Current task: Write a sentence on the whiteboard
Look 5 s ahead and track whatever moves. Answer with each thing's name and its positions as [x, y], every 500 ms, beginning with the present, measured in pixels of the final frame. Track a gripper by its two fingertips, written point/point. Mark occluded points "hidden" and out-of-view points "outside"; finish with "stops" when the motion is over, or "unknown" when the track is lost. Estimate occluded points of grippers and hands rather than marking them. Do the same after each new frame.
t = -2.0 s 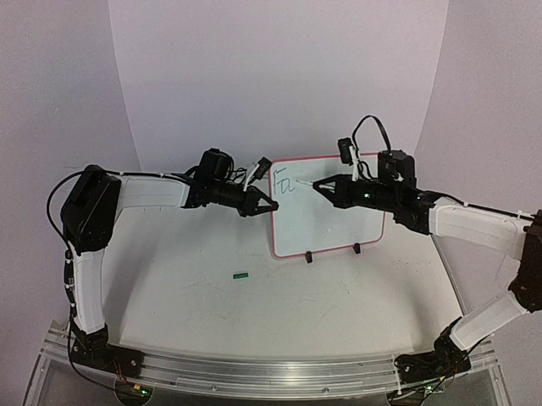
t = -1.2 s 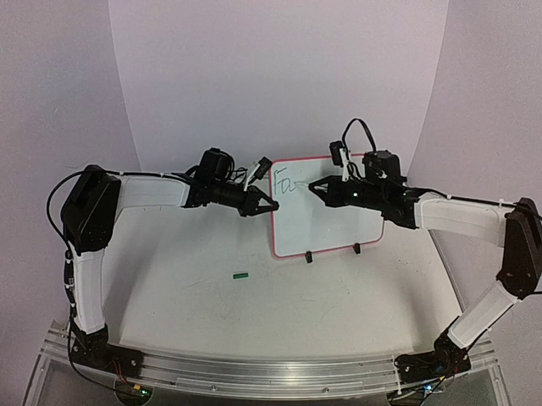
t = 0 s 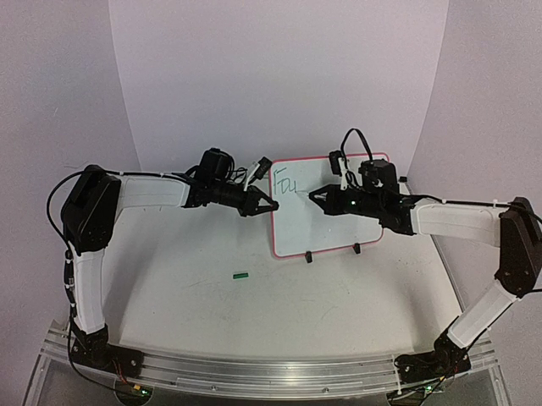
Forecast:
white marker pen: [311, 195] [313, 186] [311, 184] [309, 183] [312, 184] [314, 184] [317, 183] [317, 180] [313, 181] [314, 187] [319, 188]
right gripper: [309, 197]/[309, 194] [310, 189]/[310, 185] [309, 186]/[309, 183] [308, 185]/[308, 181] [310, 186]/[310, 183] [312, 186]/[313, 183] [315, 185]/[316, 182] [315, 183]/[316, 179] [312, 184]/[313, 181] [313, 189]/[313, 186] [317, 190]/[318, 187]

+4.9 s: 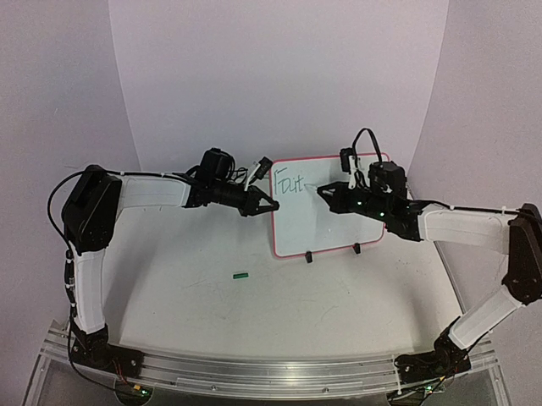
white marker pen: [318, 189] [319, 178] [319, 178] [318, 188] [318, 194] [319, 190] [320, 185] [320, 183] [320, 183] [317, 183] [325, 180]
right gripper: [317, 192]/[318, 189] [317, 180]/[318, 177] [317, 180]/[318, 177] [317, 190]/[317, 187] [317, 197]/[317, 194] [317, 192]/[318, 189] [318, 188]/[319, 184] [318, 185]/[319, 182] [318, 185]/[319, 182] [316, 186]/[317, 182] [324, 182]/[325, 178]

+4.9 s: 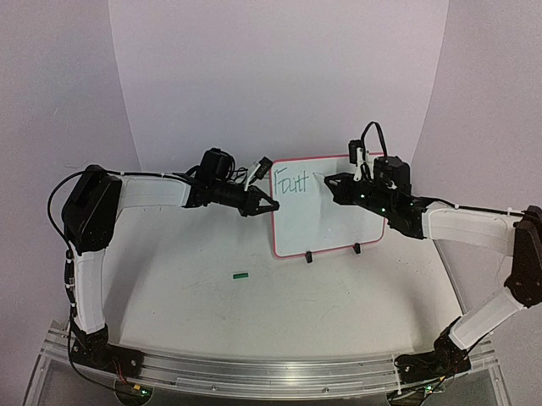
white marker pen: [325, 179] [322, 183] [321, 190] [324, 192] [329, 186] [336, 188] [341, 193] [340, 185] [341, 180] [341, 186] [341, 189]
right gripper: [324, 181]/[325, 178] [320, 185]/[321, 182] [319, 193]/[320, 189] [323, 194]/[323, 191] [328, 188]/[328, 185] [334, 191]/[334, 188] [339, 196]/[339, 192] [339, 187]/[339, 184] [339, 182]/[339, 179] [338, 188]/[339, 184] [339, 191]/[340, 188]

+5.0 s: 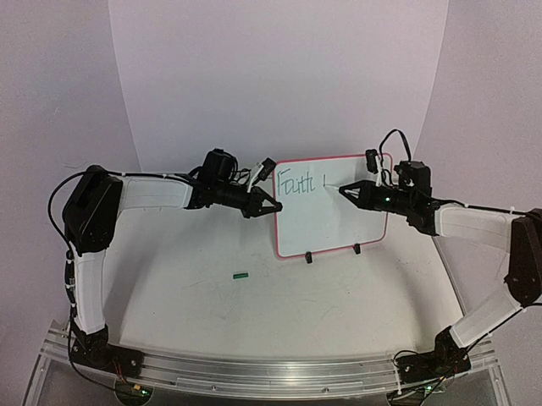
white marker pen: [341, 189] [343, 179] [343, 175] [342, 175] [344, 176] [344, 185] [344, 189] [344, 183] [347, 178] [350, 178] [354, 180]
right gripper: [339, 191]/[340, 188] [341, 181]/[342, 178] [340, 177]/[341, 174] [340, 176]/[340, 173] [343, 178]/[343, 175] [343, 187]/[344, 184] [342, 191]/[343, 188] [342, 184]/[343, 181] [345, 180]/[346, 177] [349, 180]/[350, 177] [353, 182]/[353, 178]

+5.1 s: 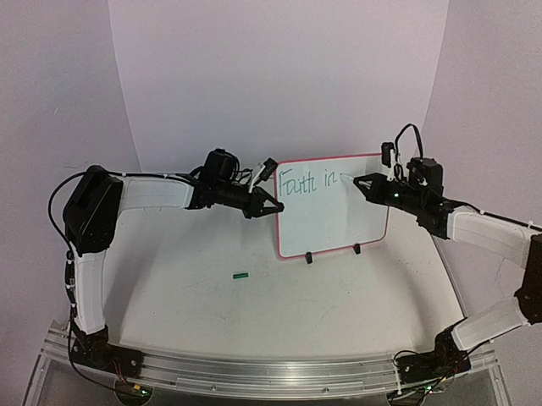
white marker pen: [355, 180] [360, 183] [360, 181] [361, 180] [362, 185] [368, 178] [367, 180] [364, 185] [361, 193] [365, 187] [371, 183]
right gripper: [353, 182]/[354, 178] [358, 184]/[359, 181] [358, 183]/[360, 180] [360, 181]/[361, 178] [360, 187]/[361, 184] [367, 180]/[368, 176] [366, 182]/[367, 178] [363, 187]/[363, 184] [359, 195]/[360, 192] [363, 189]/[365, 185] [369, 185]/[370, 181]

